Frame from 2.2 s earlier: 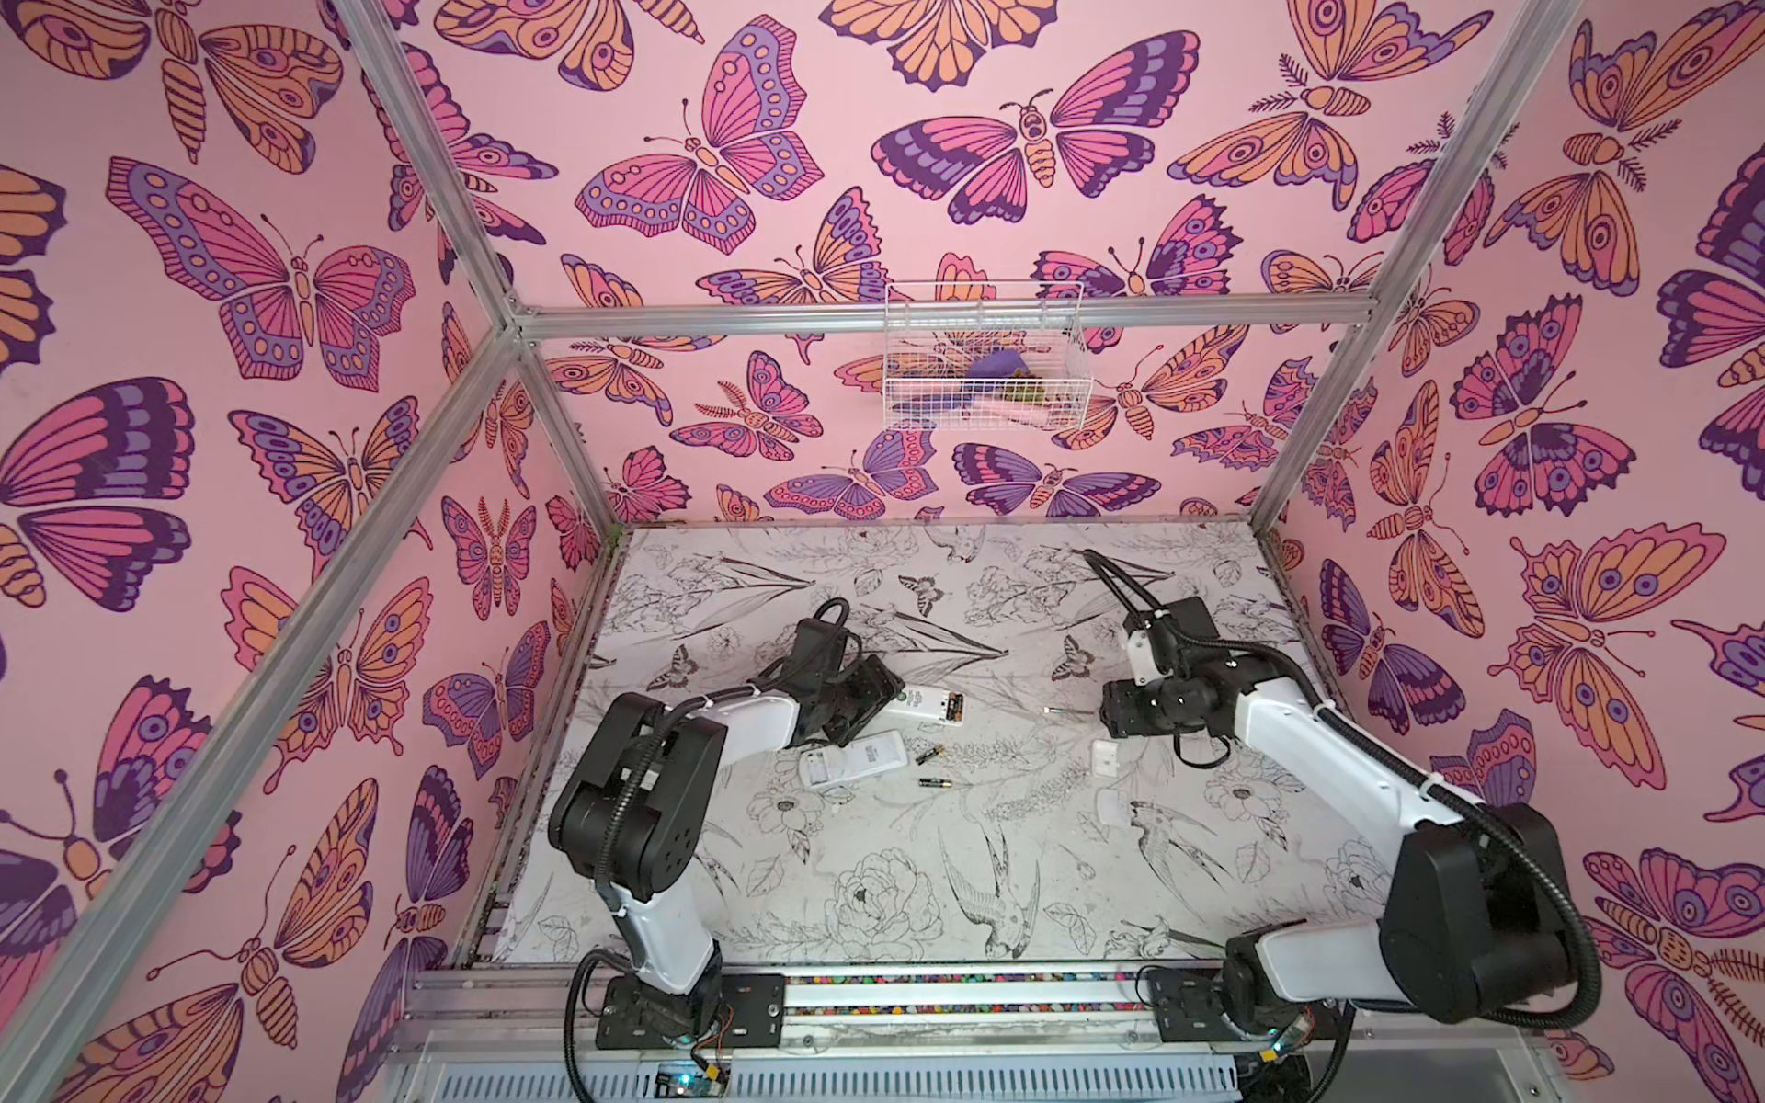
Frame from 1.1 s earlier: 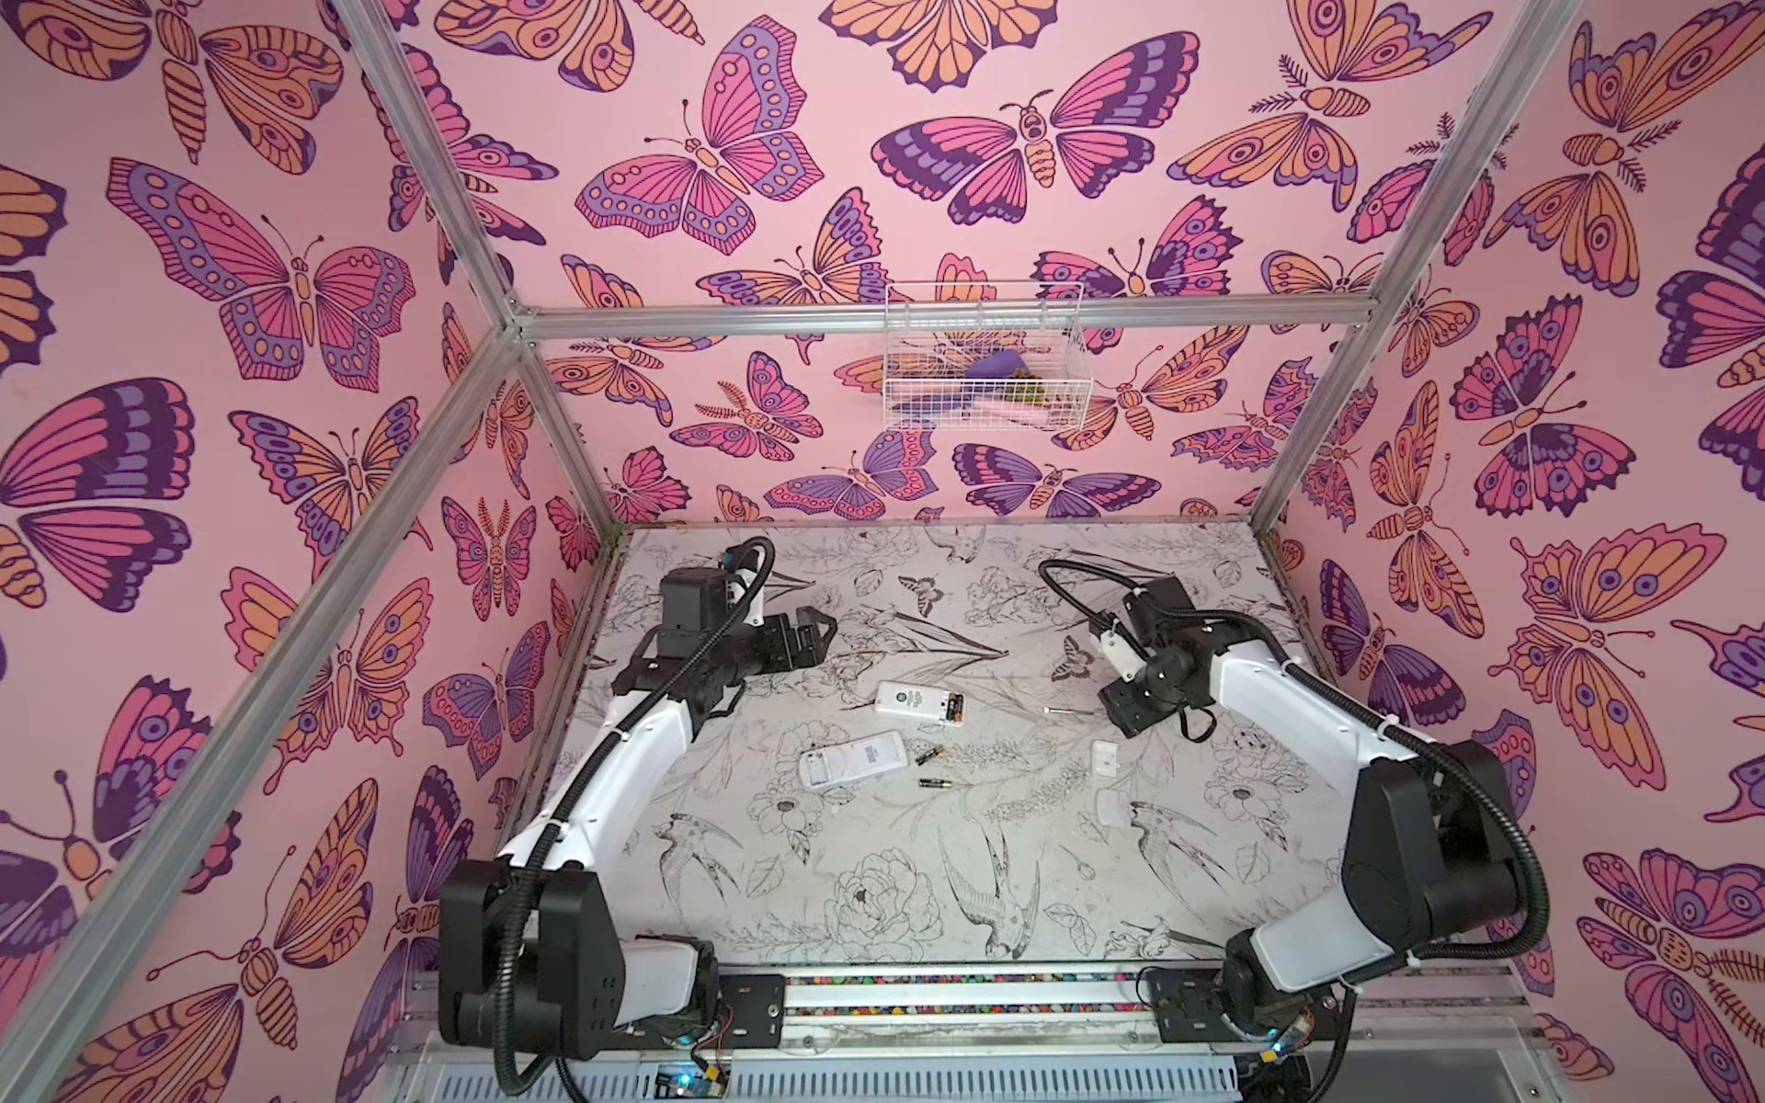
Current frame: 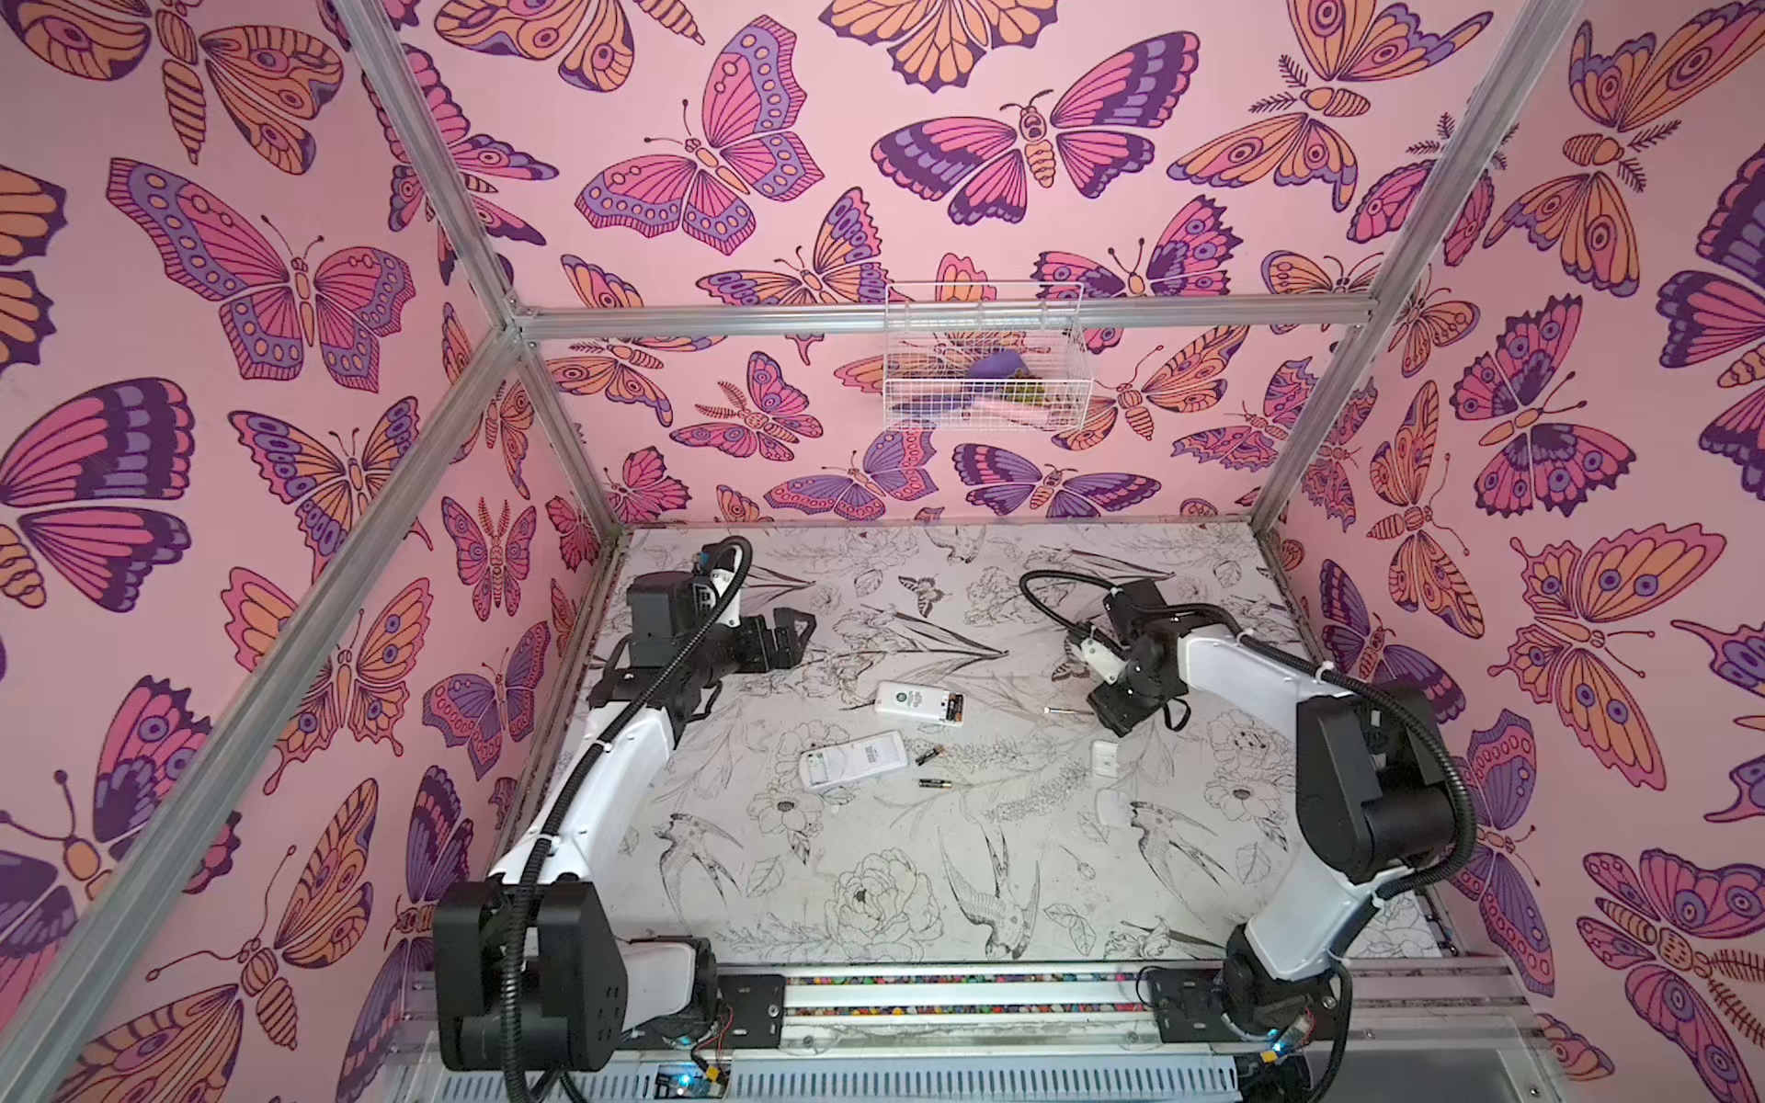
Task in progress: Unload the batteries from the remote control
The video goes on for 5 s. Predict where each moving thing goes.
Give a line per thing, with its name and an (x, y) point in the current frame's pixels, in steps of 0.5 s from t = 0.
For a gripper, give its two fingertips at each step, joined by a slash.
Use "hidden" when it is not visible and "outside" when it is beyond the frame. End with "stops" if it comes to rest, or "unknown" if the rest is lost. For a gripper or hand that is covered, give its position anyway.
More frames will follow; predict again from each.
clear-handled screwdriver: (1078, 714) (1078, 714) (1078, 714) (1076, 709) (1028, 701) (985, 713) (958, 731) (945, 740) stops
left gripper: (813, 615)/(803, 659) (811, 618)/(800, 659) (811, 618)/(800, 659) (822, 618)/(803, 662) (847, 628)/(812, 668) (856, 603)/(849, 649) (873, 634)/(876, 688) (902, 684)/(892, 717) (918, 708)/(905, 731) (921, 717)/(907, 737) (919, 726)/(911, 739)
right gripper: (1089, 700)/(1114, 733) (1092, 703)/(1111, 731) (1092, 709)/(1103, 722) (1087, 698)/(1098, 714) (1035, 698)/(1042, 708) (990, 713)/(994, 721) (965, 733)/(968, 743) (951, 749)/(956, 758) (949, 762)/(954, 770) stops

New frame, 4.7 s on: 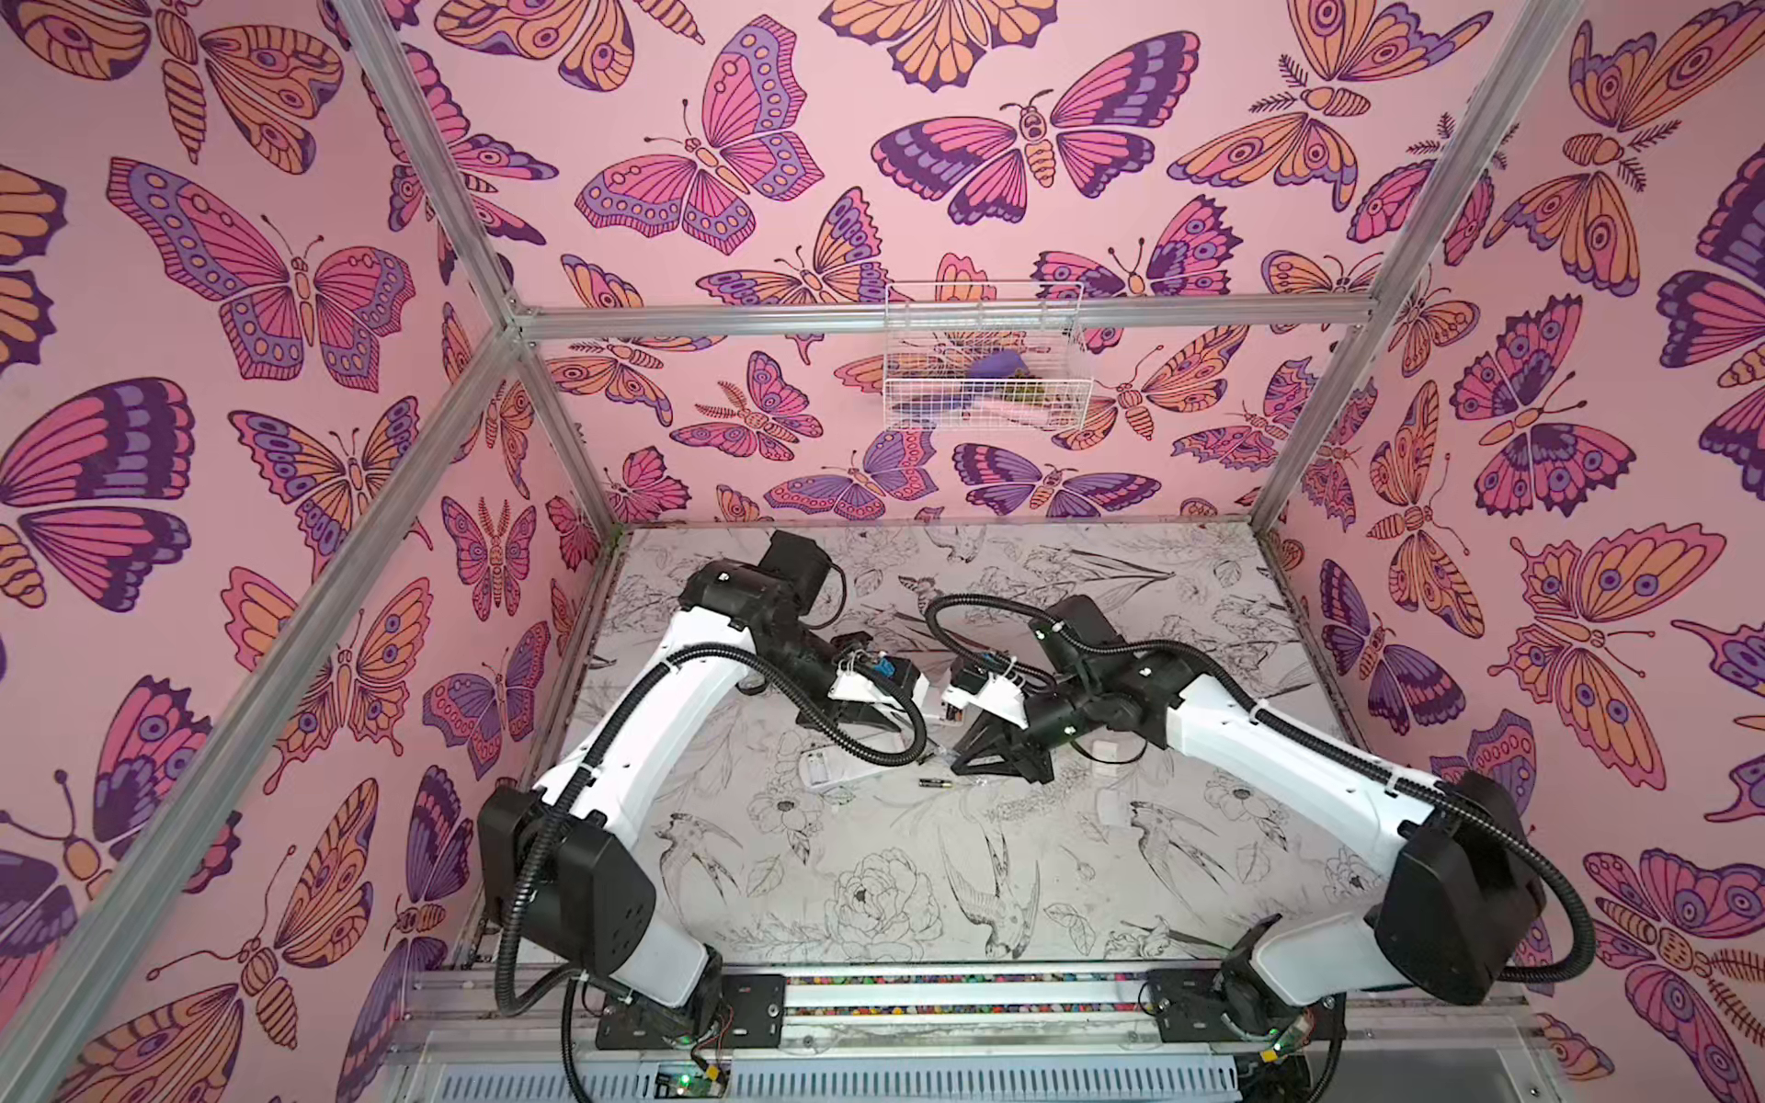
clear-handled screwdriver: (940, 747) (940, 750) (943, 747) (957, 678) (938, 648) (932, 654) (932, 654) (927, 657) (925, 662) (959, 664) (986, 679)
left gripper: (921, 720)/(907, 739) (918, 731)/(913, 739) (921, 731)/(916, 739) (905, 659)/(902, 667) (877, 651)/(877, 659) (880, 656)/(880, 665) (879, 657)/(879, 665) (876, 658)/(876, 667) (874, 651)/(873, 665) (872, 623)/(881, 654) (878, 619)/(889, 661)
right gripper: (949, 764)/(954, 772) (952, 767)/(957, 778) (960, 747)/(965, 778) (1029, 670)/(998, 725) (1031, 642)/(985, 676) (968, 631)/(943, 665) (926, 646)/(927, 667) (915, 653)/(917, 666) (928, 662)/(931, 670) (963, 662)/(966, 672) (991, 677)/(994, 688)

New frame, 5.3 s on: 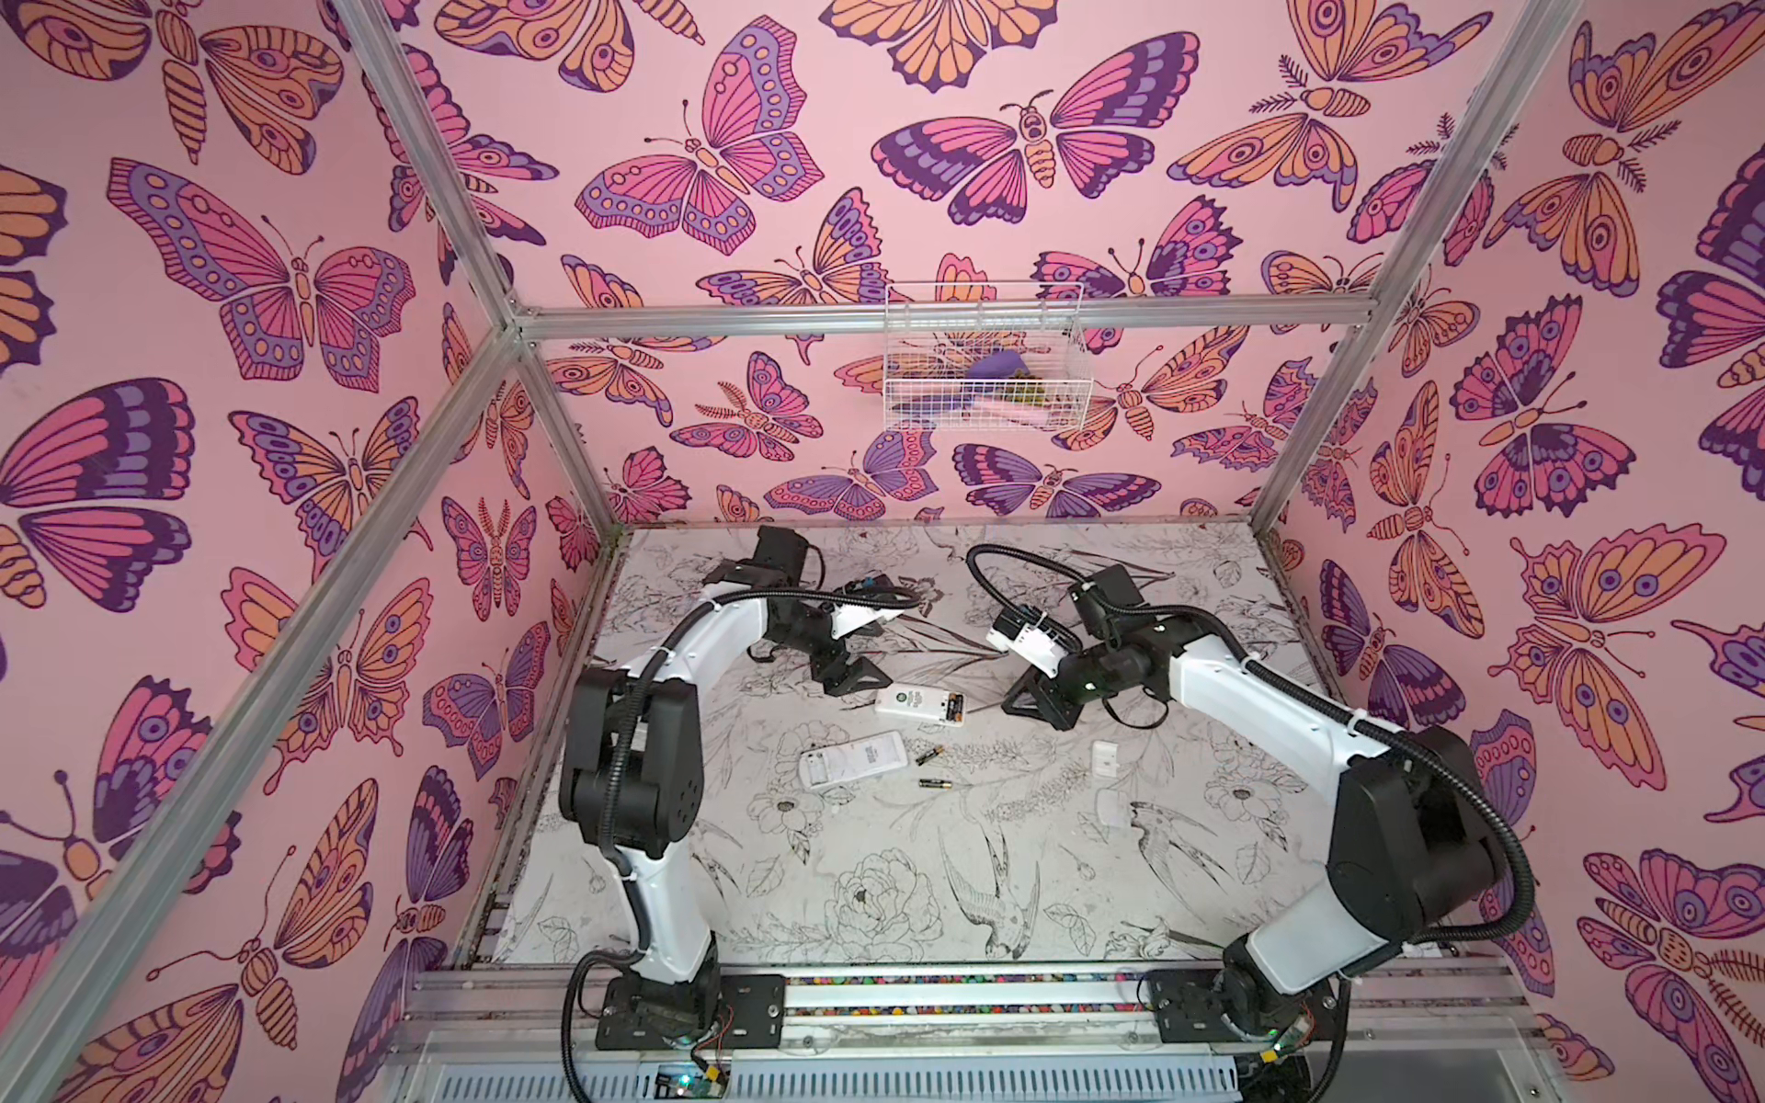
left gripper: (888, 637)/(893, 681) (918, 681)/(916, 717) (932, 700)/(924, 728) stops

